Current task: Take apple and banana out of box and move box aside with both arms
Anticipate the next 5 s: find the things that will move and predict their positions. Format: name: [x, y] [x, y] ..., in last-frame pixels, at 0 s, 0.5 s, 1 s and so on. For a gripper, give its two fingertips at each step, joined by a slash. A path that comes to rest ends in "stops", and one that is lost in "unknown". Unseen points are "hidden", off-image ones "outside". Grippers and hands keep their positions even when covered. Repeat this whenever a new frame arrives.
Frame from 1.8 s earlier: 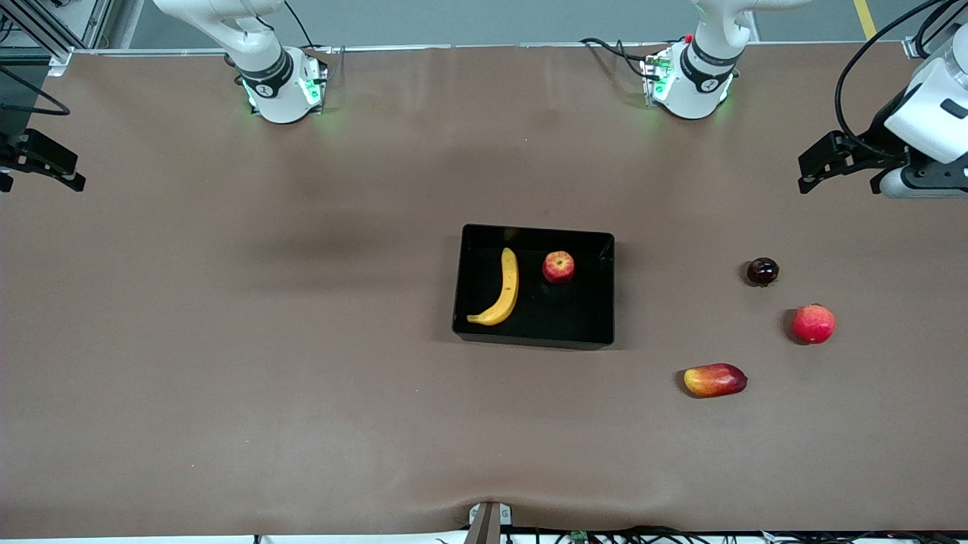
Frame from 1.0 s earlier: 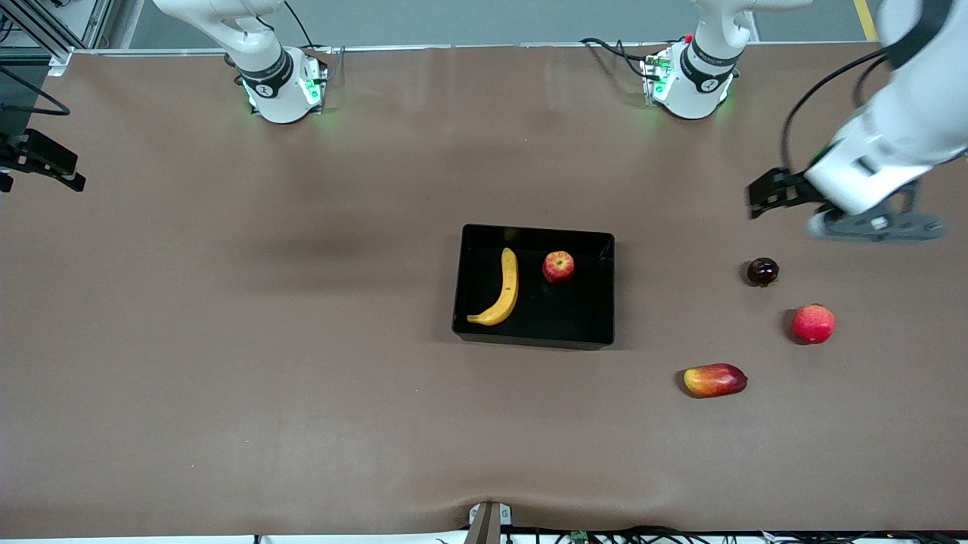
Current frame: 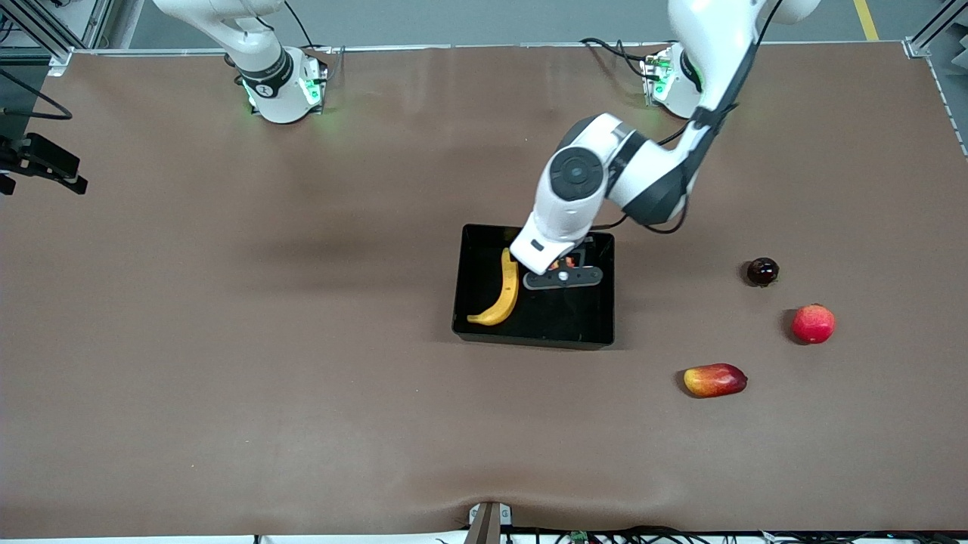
red-yellow apple: [558, 266] [558, 266] [559, 266] [574, 270] [628, 285] [703, 317] [744, 351] [780, 383] [793, 397] [785, 385] [783, 370]
robot's left gripper: [525, 262]/[570, 259] [532, 265]/[573, 263] [541, 265]/[581, 262] [543, 271]/[572, 269] [606, 283]/[642, 282] [698, 316]/[733, 313] [717, 350]/[751, 351] [769, 374]/[805, 380] [783, 397]/[818, 404] [770, 375]/[803, 382] [763, 362]/[805, 370]

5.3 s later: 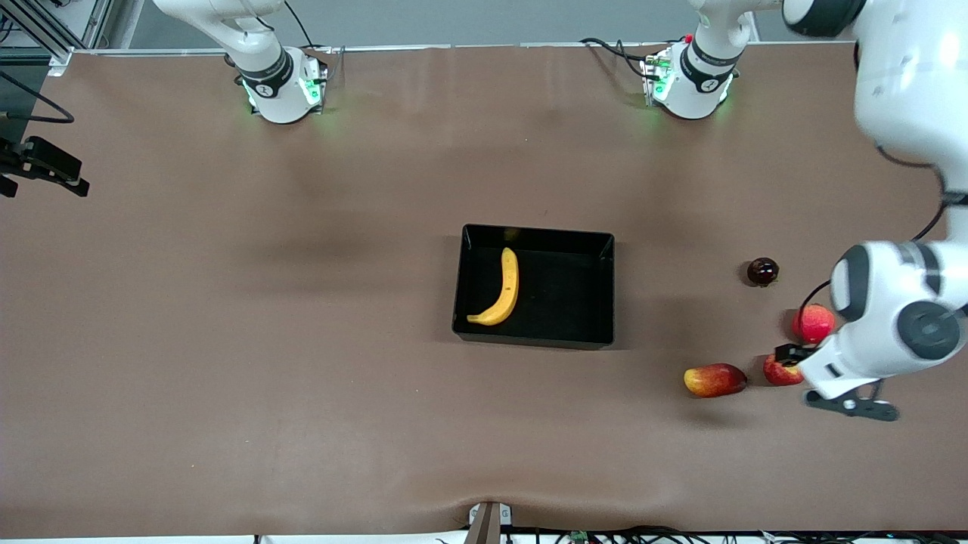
yellow banana: [501, 290] [501, 290] [501, 290] [501, 290] [501, 290] [501, 290] [501, 290] [501, 290] [498, 293] [496, 296] [530, 298]
robot's left gripper: [783, 363]/[833, 372] [798, 325]/[858, 334] [646, 289]/[699, 298] [536, 266]/[584, 270] [504, 296]/[547, 301] [476, 301]/[517, 306] [477, 305]/[517, 310] [475, 304]/[515, 308] [479, 303]/[510, 306] [486, 307]/[501, 308] [485, 319]/[502, 320]
robot's right gripper: [18, 191]/[84, 190] [18, 192]/[85, 191] [19, 192]/[85, 191] [19, 192]/[85, 191] [19, 192]/[85, 191] [20, 193]/[86, 192] [20, 193]/[86, 193] [23, 195]/[88, 195] [26, 198]/[91, 198] [34, 205]/[98, 205] [57, 221]/[119, 219]

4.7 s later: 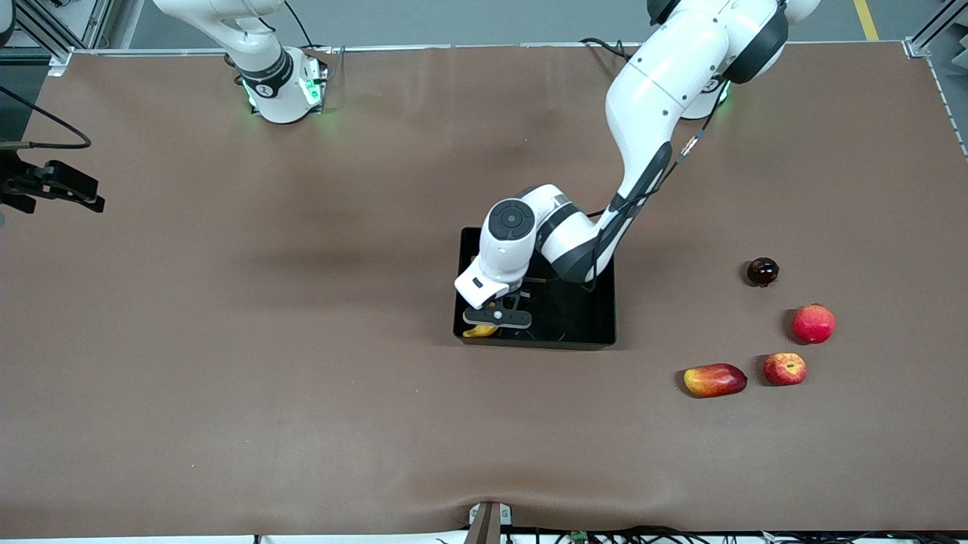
yellow banana: [495, 298] [557, 298] [619, 298] [671, 297] [704, 299] [717, 306] [721, 309] [736, 312] stops
black box: [535, 287] [537, 288] [538, 289] [538, 290] [538, 290] [538, 290] [538, 290] [532, 298] [523, 307] [479, 316] [372, 334]
robot's left gripper: [484, 310]/[499, 311] [501, 327]/[518, 328] [585, 311]/[604, 312] [681, 313]/[699, 313] [707, 310]/[723, 306] [720, 316]/[733, 309] [724, 317]/[737, 309] [745, 319]/[760, 310] [751, 338]/[786, 315] [755, 339]/[794, 314] [748, 341]/[792, 319]
robot's right gripper: [36, 207]/[100, 206] [76, 231]/[135, 228] [152, 252]/[206, 243] [264, 267]/[315, 266] [357, 281]/[401, 284] [416, 294]/[457, 298] [447, 292]/[469, 293] [456, 294]/[459, 294] [449, 299]/[452, 299] [398, 306]/[401, 307] [290, 324]/[292, 324]

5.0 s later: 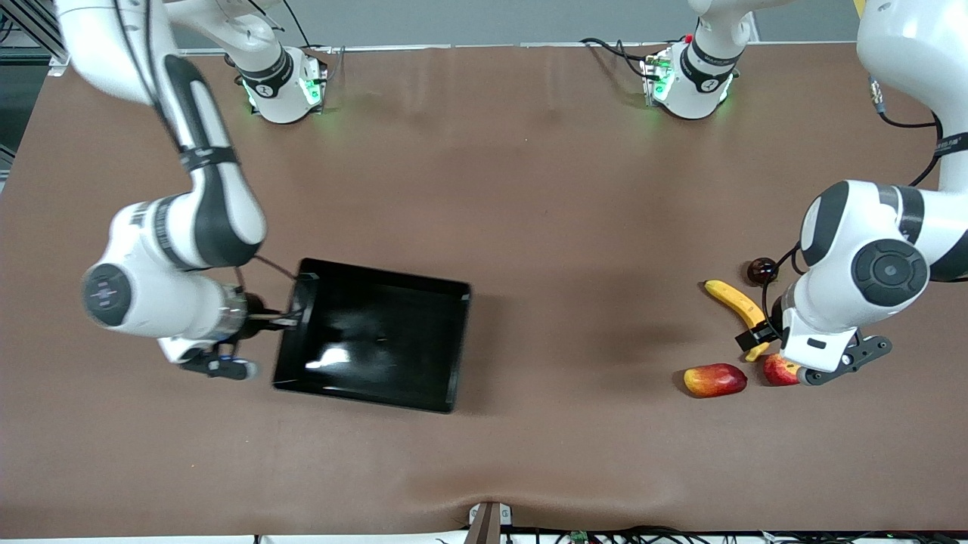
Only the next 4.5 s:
black box: [372, 334] [279, 322] [199, 310] [207, 305] stops
robot's left gripper: [748, 341]/[792, 319] [760, 316]/[815, 299] [756, 280]/[814, 264] [759, 246]/[822, 235] [805, 211]/[871, 205] [822, 197]/[888, 190] [824, 199]/[891, 192] [828, 195]/[895, 188] [819, 200]/[885, 193] [810, 198]/[876, 193]
robot's right gripper: [290, 324]/[292, 324] [172, 325]/[174, 325] [124, 308]/[125, 308] [139, 301]/[141, 301] [125, 307]/[143, 307] [88, 356]/[130, 346] [117, 366]/[167, 361] [72, 271]/[129, 269] [20, 187]/[86, 186] [32, 165]/[97, 164]

